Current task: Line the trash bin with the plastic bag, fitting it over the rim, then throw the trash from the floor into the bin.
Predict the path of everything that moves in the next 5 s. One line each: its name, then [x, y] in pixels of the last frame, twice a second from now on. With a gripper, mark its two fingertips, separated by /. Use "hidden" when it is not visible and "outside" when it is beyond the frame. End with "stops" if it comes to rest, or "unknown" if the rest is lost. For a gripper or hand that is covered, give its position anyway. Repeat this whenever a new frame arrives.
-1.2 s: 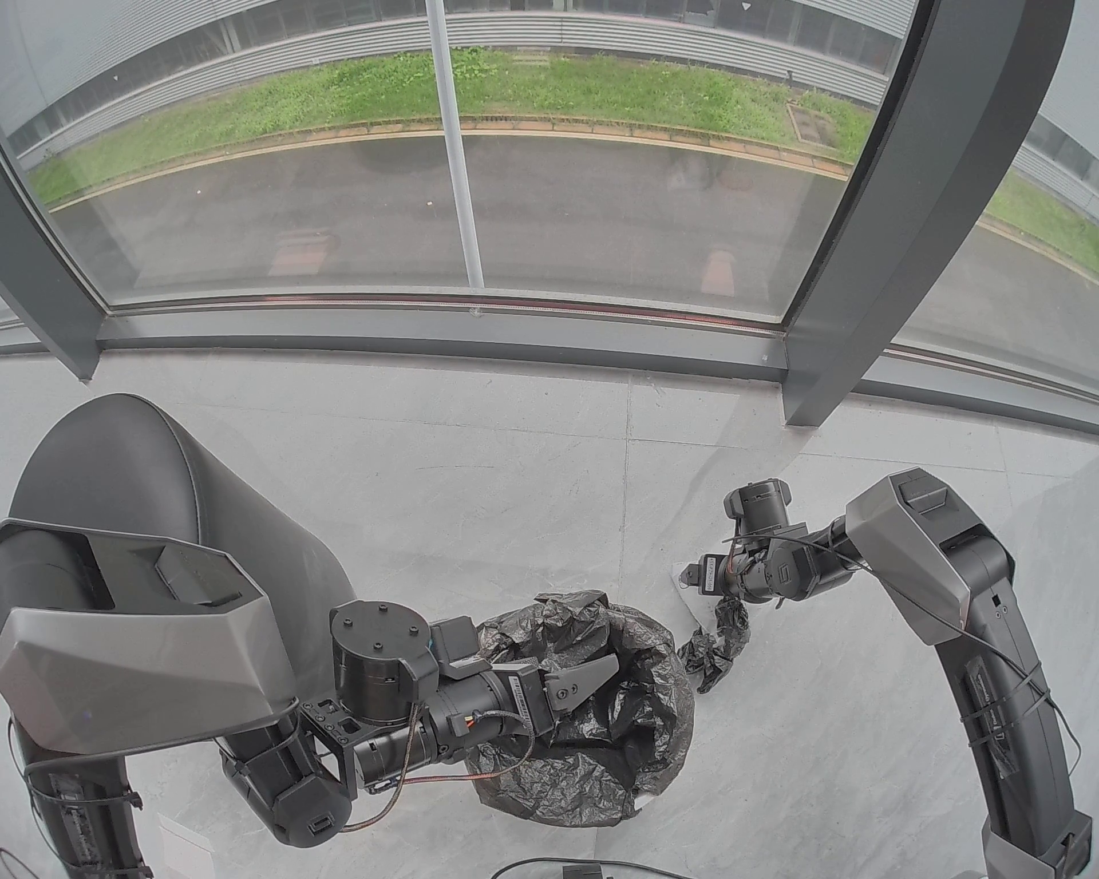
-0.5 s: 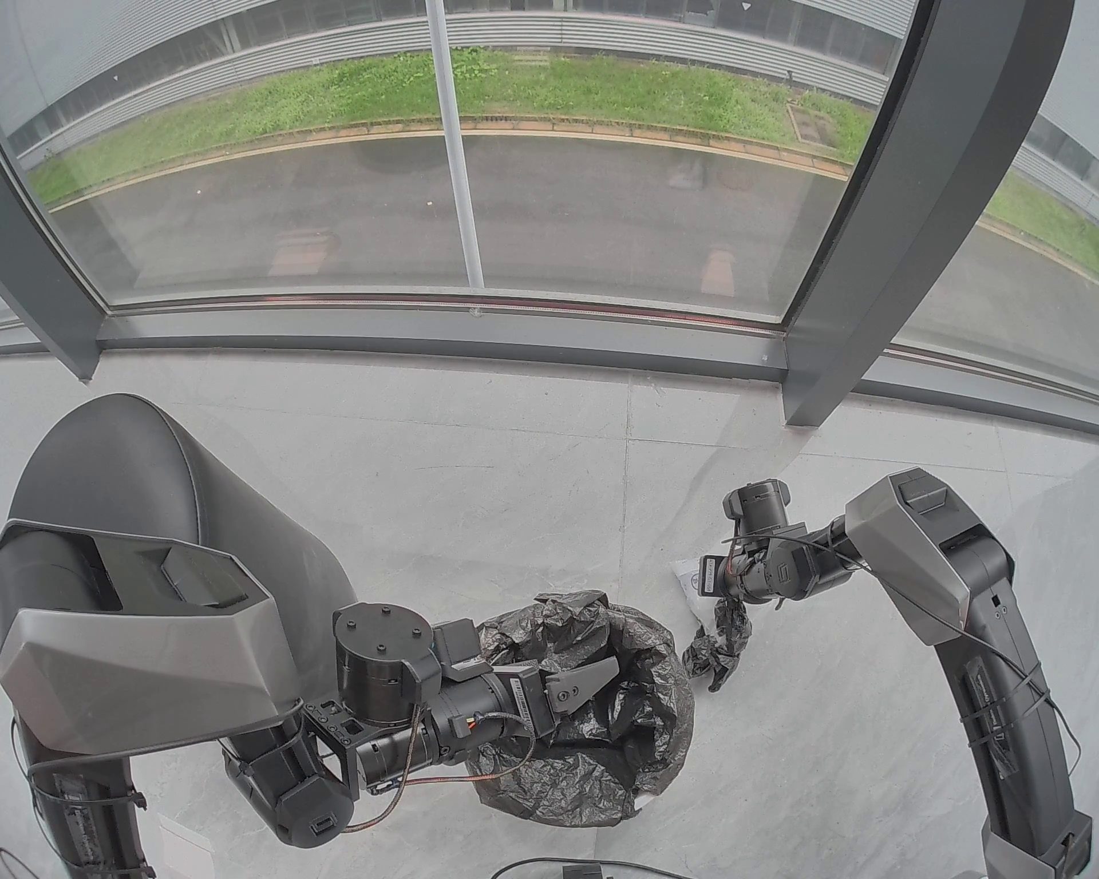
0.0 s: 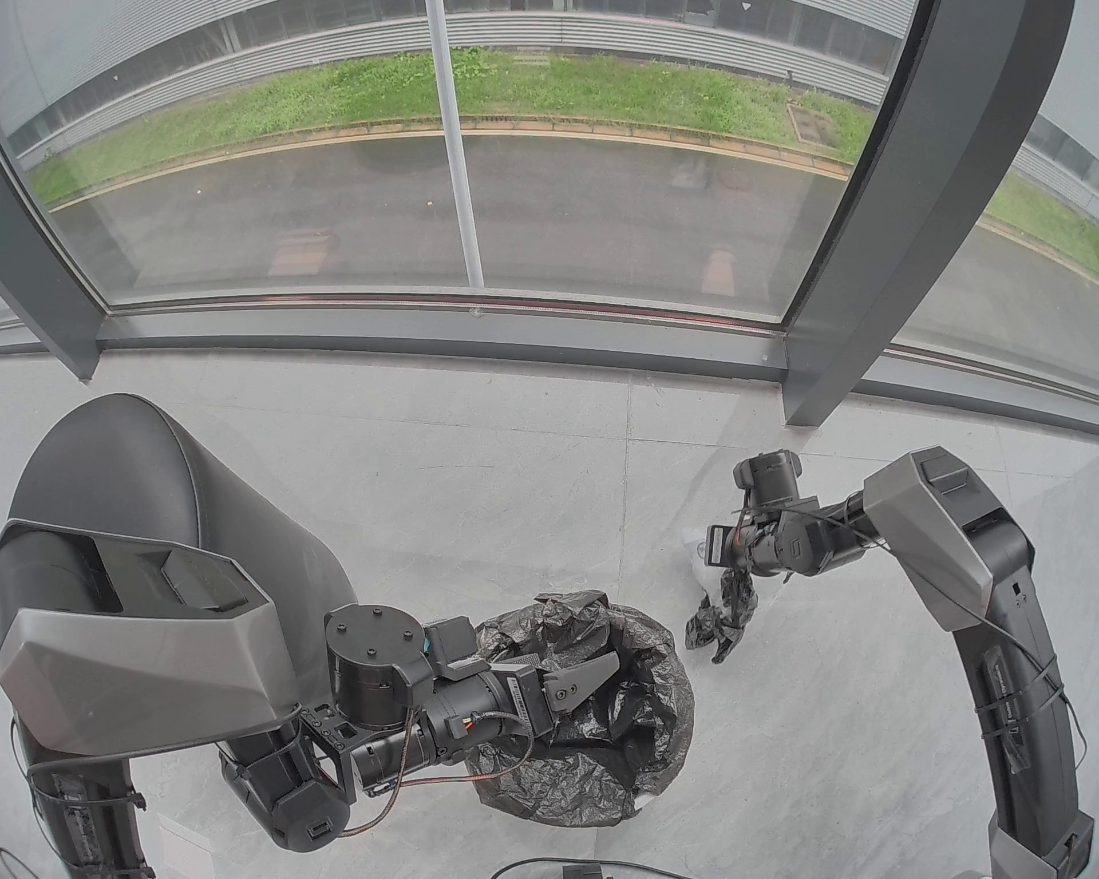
white and black crumpled plastic trash: [720, 597] [731, 479] [623, 467] [560, 538] [549, 615] [546, 664] [550, 687] [554, 696] [565, 697] stops
robot's left gripper: [538, 668]/[612, 668] [537, 669]/[611, 669] [536, 668]/[610, 668] [525, 643]/[599, 642] [473, 571]/[557, 589] [356, 559]/[453, 593] [325, 588]/[413, 623] stops
robot's right gripper: [721, 552]/[726, 552] [740, 431]/[745, 432] [640, 411]/[647, 412] [574, 492]/[582, 491] [556, 586]/[563, 584] [551, 618]/[558, 615] [556, 657]/[563, 655] [567, 668]/[573, 665] [523, 676]/[605, 640] [518, 695]/[598, 657] [506, 704]/[582, 668]

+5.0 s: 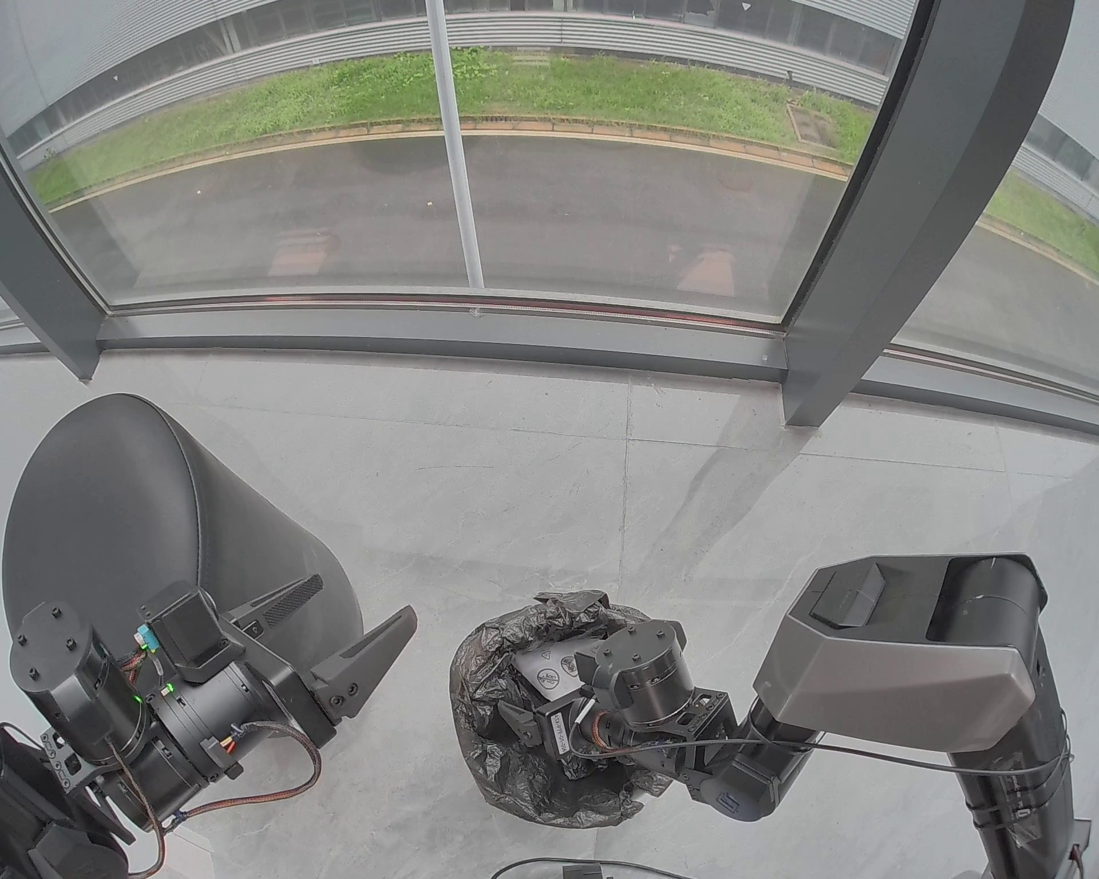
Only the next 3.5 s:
robot's left gripper: [326, 590]/[414, 623] [328, 590]/[414, 623] [328, 590]/[415, 623] [328, 591]/[415, 623] [327, 590]/[414, 623] [276, 553]/[374, 593] [150, 559]/[244, 592] [49, 585]/[138, 618]
robot's right gripper: [506, 704]/[582, 668] [505, 716]/[578, 682] [509, 726]/[582, 699] [501, 707]/[577, 687] [497, 690]/[580, 665] [578, 610]/[673, 572] [862, 514]/[936, 507] [1002, 531]/[1066, 527]

